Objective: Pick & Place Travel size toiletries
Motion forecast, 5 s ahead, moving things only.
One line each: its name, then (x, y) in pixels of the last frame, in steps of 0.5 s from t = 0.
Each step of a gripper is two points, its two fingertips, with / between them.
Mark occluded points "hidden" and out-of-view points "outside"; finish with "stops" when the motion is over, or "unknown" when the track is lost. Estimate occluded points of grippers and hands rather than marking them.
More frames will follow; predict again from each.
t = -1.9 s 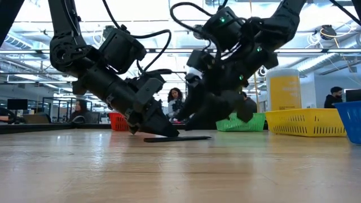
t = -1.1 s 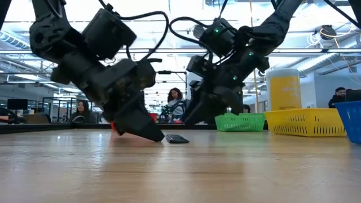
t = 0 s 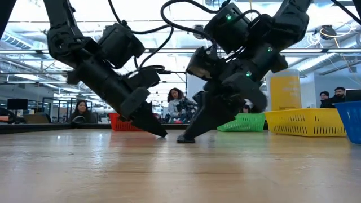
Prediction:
black comb: (186, 139) (203, 140) (205, 141) (197, 141) (187, 140) (187, 140) (187, 140) (187, 139) (189, 139) stops
robot's left gripper: (163, 140)/(163, 140) (192, 120)/(192, 120) (192, 141)/(192, 141) (156, 145)/(156, 145) (157, 124)/(157, 124) (178, 120)/(178, 120) (183, 138)/(183, 138) (184, 155)/(184, 155) stops
robot's right gripper: (195, 137)/(195, 137) (205, 133)/(205, 133) (209, 135)/(209, 135) (219, 141)/(219, 141) (211, 118)/(211, 118) (208, 112)/(200, 110) (199, 139)/(192, 125) (202, 141)/(195, 127) (200, 137)/(195, 122) (200, 130)/(195, 116) (201, 135)/(196, 123)

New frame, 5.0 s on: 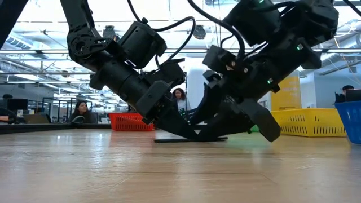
black comb: (191, 140) (191, 140) (191, 140) (190, 140) (186, 136) (192, 134) (197, 136) (196, 136) (200, 139) (201, 140) (192, 139)
robot's left gripper: (183, 157)/(183, 157) (185, 151)/(185, 151) (185, 150)/(185, 150) (181, 154)/(181, 154) (180, 155)/(180, 155) (180, 155)/(180, 155) (180, 155)/(180, 155) (183, 152)/(183, 152) (185, 149)/(185, 149) (171, 143)/(171, 143) (189, 138)/(189, 138)
robot's right gripper: (201, 135)/(196, 123) (200, 129)/(194, 118) (217, 139)/(205, 126) (208, 136)/(201, 123) (203, 130)/(197, 119) (200, 128)/(196, 118) (201, 132)/(196, 123) (202, 131)/(196, 122) (206, 128)/(196, 123) (238, 119)/(220, 121) (199, 114)/(196, 111)

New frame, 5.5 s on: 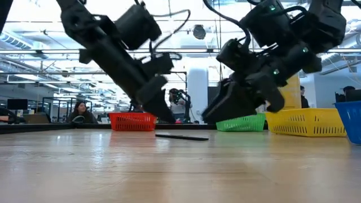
black comb: (182, 138) (175, 138) (164, 140) (164, 140) (164, 140) (171, 140) (175, 140) stops
robot's left gripper: (176, 121)/(176, 121) (171, 140)/(171, 140) (172, 134)/(172, 134) (175, 136)/(175, 136) (178, 156)/(178, 156) (180, 157)/(180, 157) (184, 147)/(184, 147) (153, 137)/(153, 137) (161, 139)/(161, 139) (164, 157)/(164, 157) (164, 160)/(164, 160)
robot's right gripper: (206, 118)/(203, 115) (204, 131)/(202, 123) (206, 132)/(203, 123) (202, 133)/(194, 120) (197, 144)/(189, 129) (196, 134)/(191, 119) (219, 120)/(207, 115) (204, 127)/(197, 122) (199, 133)/(193, 127) (203, 144)/(199, 136) (199, 140)/(194, 130)

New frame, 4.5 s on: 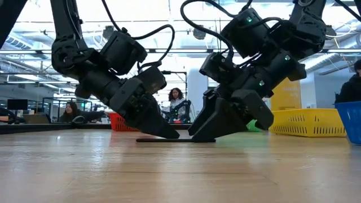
black comb: (176, 140) (174, 140) (174, 140) (180, 134) (189, 132) (198, 132) (207, 121) (232, 76) hidden hidden hidden
robot's left gripper: (164, 157)/(164, 157) (164, 160)/(164, 160) (165, 159)/(165, 159) (167, 158)/(167, 158) (170, 155)/(170, 155) (172, 148)/(172, 148) (167, 146)/(167, 146) (155, 125)/(155, 125) (155, 128)/(155, 128) (156, 130)/(156, 130) (161, 124)/(162, 124)
robot's right gripper: (203, 144)/(199, 136) (199, 140)/(194, 130) (196, 137)/(190, 125) (187, 127)/(183, 115) (189, 130)/(184, 118) (191, 133)/(186, 123) (197, 129)/(196, 128) (238, 68)/(238, 68) outside outside outside

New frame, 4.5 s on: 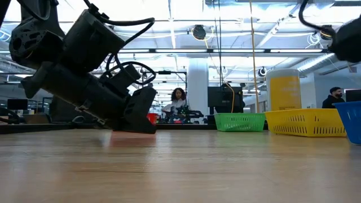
robot's left gripper: (156, 130)/(156, 130) (161, 124)/(162, 124) (162, 123)/(163, 123) (164, 128)/(165, 128) (165, 128)/(166, 128) (175, 124)/(176, 123) (189, 108)/(189, 107) (196, 38)/(196, 37) (175, 23)/(175, 23) (131, 33)/(131, 33) (100, 40)/(100, 40)
robot's right gripper: outside outside outside outside (266, 6)/(251, 24) (264, 39)/(264, 39) (274, 47)/(274, 47) (275, 50)/(275, 50) (282, 57)/(282, 57) (283, 59)/(283, 59) (281, 60)/(281, 60)

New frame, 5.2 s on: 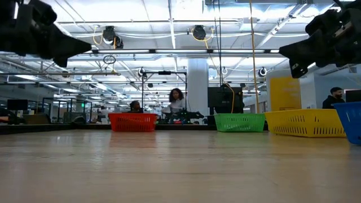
robot's left gripper: (93, 45)/(93, 45) (85, 47)/(85, 47) (86, 52)/(86, 52) (82, 46)/(81, 46) (83, 48)/(83, 48) stops

